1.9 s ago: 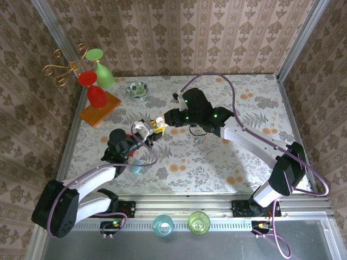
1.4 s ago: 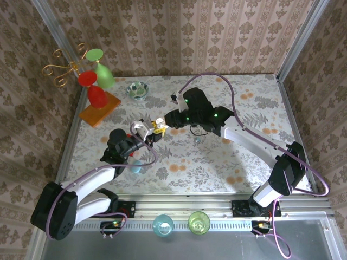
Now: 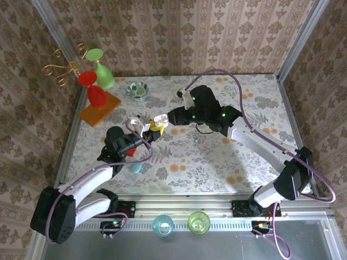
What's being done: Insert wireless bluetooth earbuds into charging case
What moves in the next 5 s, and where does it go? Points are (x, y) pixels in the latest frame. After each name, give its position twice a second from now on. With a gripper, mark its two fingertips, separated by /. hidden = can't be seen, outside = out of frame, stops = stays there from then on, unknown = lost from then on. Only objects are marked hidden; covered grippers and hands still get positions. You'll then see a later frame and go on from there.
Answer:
white stemmed earbud: (164, 119) (162, 116) (162, 120) (162, 121) (164, 123) (164, 123) (165, 121) (166, 120) (166, 120) (166, 122) (167, 125)
robot's left gripper: (161, 123)/(163, 125) (159, 120)/(162, 123) (161, 122)/(163, 125) (161, 124)/(164, 127) (162, 126)/(164, 129) (164, 126)/(165, 128) (164, 124)/(165, 127) (164, 124)/(165, 126) (164, 123)/(165, 126) (164, 125)/(166, 128) (165, 129)/(166, 132)
robot's right gripper: (168, 114)/(177, 111) (165, 116)/(174, 115) (163, 118)/(169, 117) (164, 120)/(167, 119) (165, 123)/(168, 121) (165, 125)/(168, 122) (168, 122)/(176, 115) (168, 120)/(176, 114) (169, 119)/(177, 114) (165, 116)/(174, 111) (163, 115)/(174, 115)

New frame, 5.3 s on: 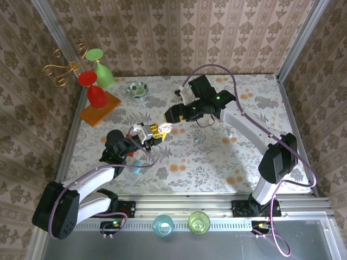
white rectangular charging case: (165, 128) (165, 128) (166, 129) (167, 130) (167, 130) (166, 129) hidden hidden (189, 105) stops
robot's left gripper: (164, 128)/(166, 131) (165, 129)/(167, 132) (165, 130)/(166, 133) (164, 127)/(165, 130) (168, 129)/(168, 132) (168, 129)/(169, 132) (159, 117)/(167, 135) (151, 122)/(165, 137) (152, 123)/(166, 138) (154, 126)/(167, 140) (159, 126)/(172, 141)
robot's right gripper: (165, 119)/(176, 118) (171, 120)/(179, 115) (167, 119)/(177, 116) (171, 128)/(178, 122) (173, 132)/(175, 123) (172, 132)/(172, 129) (174, 125)/(175, 123) (183, 111)/(185, 111) (188, 105)/(192, 106) (196, 110)/(208, 111) (207, 118)/(220, 117)

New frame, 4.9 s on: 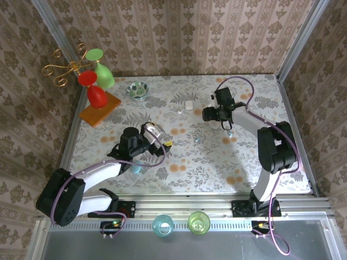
white oval charging case: (214, 124) hidden hidden hidden (181, 136) (175, 141) (173, 144) (174, 144) (175, 143) (175, 140) (172, 134)
robot's left gripper: (158, 126)/(171, 141) (159, 125)/(172, 140) (159, 125)/(172, 140) (160, 124)/(172, 139) (170, 133)/(174, 150) (174, 139)/(174, 152) (174, 143)/(174, 150) (175, 143)/(175, 149) (174, 142)/(175, 148) (175, 142)/(175, 148) (171, 134)/(172, 140)
robot's right gripper: (206, 114)/(220, 113) (208, 124)/(218, 123) (208, 126)/(215, 125) (199, 124)/(205, 123) (182, 141)/(184, 136) (176, 148)/(177, 142) (177, 150)/(176, 144) (177, 148)/(177, 139) (179, 143)/(181, 134) (181, 138)/(183, 127) (191, 117)/(198, 108)

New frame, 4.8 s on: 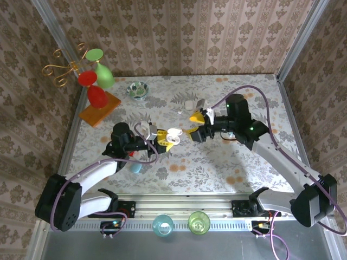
robot's right gripper: (186, 132)/(189, 119) (203, 100)/(215, 100) (208, 103)/(216, 103) (208, 103)/(214, 104) (209, 103)/(212, 103) (208, 117)/(211, 117) (210, 135)/(215, 134) (207, 135)/(216, 134) (204, 132)/(211, 131) (205, 133)/(211, 130) (208, 136)/(212, 133)

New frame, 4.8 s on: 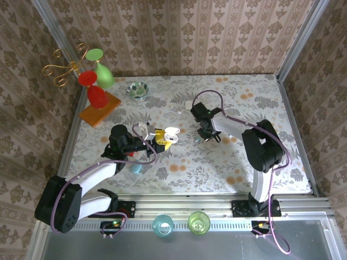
white oval charging case: (171, 135) (171, 135) (171, 135) (171, 132) (172, 131) (172, 130) (172, 130) (171, 130) (171, 129) (166, 126) (164, 128)
small white earbud: (207, 140) (207, 140) (207, 140) hidden (192, 128) (177, 131) (174, 133) (174, 133) (175, 133) (170, 129) (168, 131)
robot's left gripper: (169, 135)/(171, 141) (169, 135)/(171, 141) (169, 135)/(171, 141) (170, 132)/(171, 138) (170, 131)/(172, 136) (171, 131)/(172, 137) (171, 131)/(172, 136) (171, 130)/(172, 136) (171, 130)/(172, 136) (165, 127)/(167, 132) (162, 128)/(164, 134)
robot's right gripper: (208, 135)/(213, 132) (209, 136)/(212, 133) (210, 134)/(212, 133) (204, 121)/(207, 120) (192, 122)/(195, 122) (178, 129)/(180, 128) (175, 131)/(177, 130) (175, 131)/(177, 130) (175, 129)/(179, 127) (185, 118)/(191, 114) (182, 111)/(189, 109)

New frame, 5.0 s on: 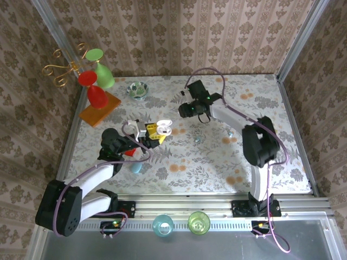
white oval charging case: (164, 128) (164, 129) (164, 129) (164, 129) (164, 129) (163, 126) (161, 122) (160, 120) (160, 119) stops
small white earbud: (168, 131) (168, 132) (168, 133) (168, 133) (168, 132) (166, 129) (165, 126) (164, 123) hidden hidden hidden
small white earbud: hidden hidden hidden hidden hidden hidden hidden (164, 119) (157, 121) hidden hidden
robot's left gripper: (162, 128)/(164, 134) (162, 130)/(164, 135) (162, 130)/(164, 136) (162, 130)/(164, 136) (162, 130)/(164, 136) (161, 127)/(163, 133) (159, 123)/(162, 128) (159, 121)/(163, 126) (159, 120)/(163, 124) (157, 117)/(162, 122) (157, 118)/(161, 122)
robot's right gripper: (182, 111)/(189, 109) (176, 112)/(180, 109) (177, 111)/(180, 108) (178, 112)/(181, 109) (179, 111)/(180, 109) (186, 110)/(188, 109) (186, 111)/(189, 110) (165, 114)/(167, 113) (156, 118)/(157, 117) (154, 118)/(156, 117) (152, 118)/(157, 116)

